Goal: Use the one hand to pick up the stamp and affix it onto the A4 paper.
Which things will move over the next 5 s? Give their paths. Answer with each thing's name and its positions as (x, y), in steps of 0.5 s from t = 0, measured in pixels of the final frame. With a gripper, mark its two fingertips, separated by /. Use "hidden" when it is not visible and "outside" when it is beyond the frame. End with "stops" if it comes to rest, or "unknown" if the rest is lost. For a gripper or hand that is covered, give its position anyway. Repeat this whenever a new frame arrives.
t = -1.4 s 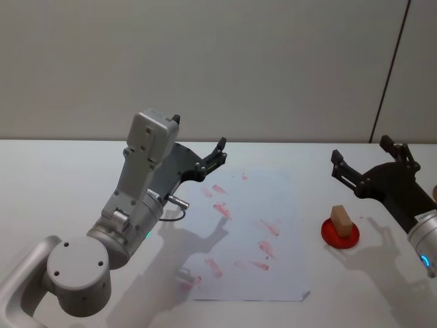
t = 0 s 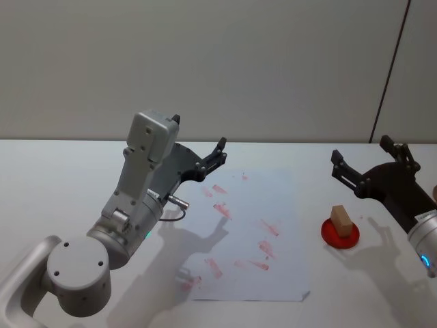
robot's right gripper: (334, 157)/(379, 143) (334, 157)/(379, 143) (341, 172)/(386, 158) (359, 216)/(402, 201) (344, 223)/(385, 208) (330, 226)/(369, 214) (314, 224)/(352, 213) (312, 220)/(351, 209) (316, 222)/(355, 211) (316, 221)/(353, 209) (323, 218)/(344, 211)

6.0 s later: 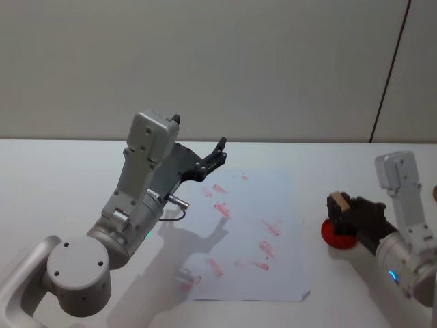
wooden stamp block: (339, 208) (323, 173) (279, 179) (248, 213) (245, 232) (245, 227) (253, 194) (275, 172) (310, 177) (329, 196) (338, 210)
robot's right gripper: (329, 203)/(338, 200) (312, 166)/(321, 163) (269, 175)/(277, 170) (236, 214)/(243, 208) (237, 234)/(243, 228) (236, 236)/(242, 230) (235, 210)/(242, 204) (264, 160)/(272, 155) (303, 175)/(311, 171) (319, 193)/(328, 189) (328, 206)/(336, 202)

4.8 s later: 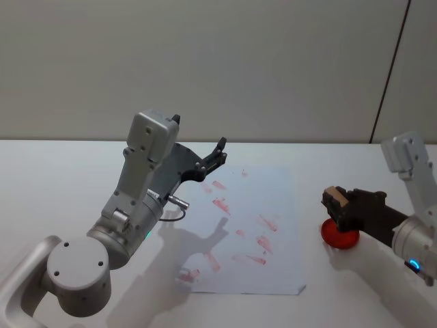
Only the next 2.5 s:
wooden stamp block: (335, 202) (342, 218) (345, 222) (339, 219) (332, 220) (330, 222)
robot's right gripper: (325, 199)/(334, 195) (332, 218)/(340, 214) (337, 219)/(346, 215) (329, 216)/(337, 212) (323, 216)/(331, 211) (312, 219)/(336, 206)

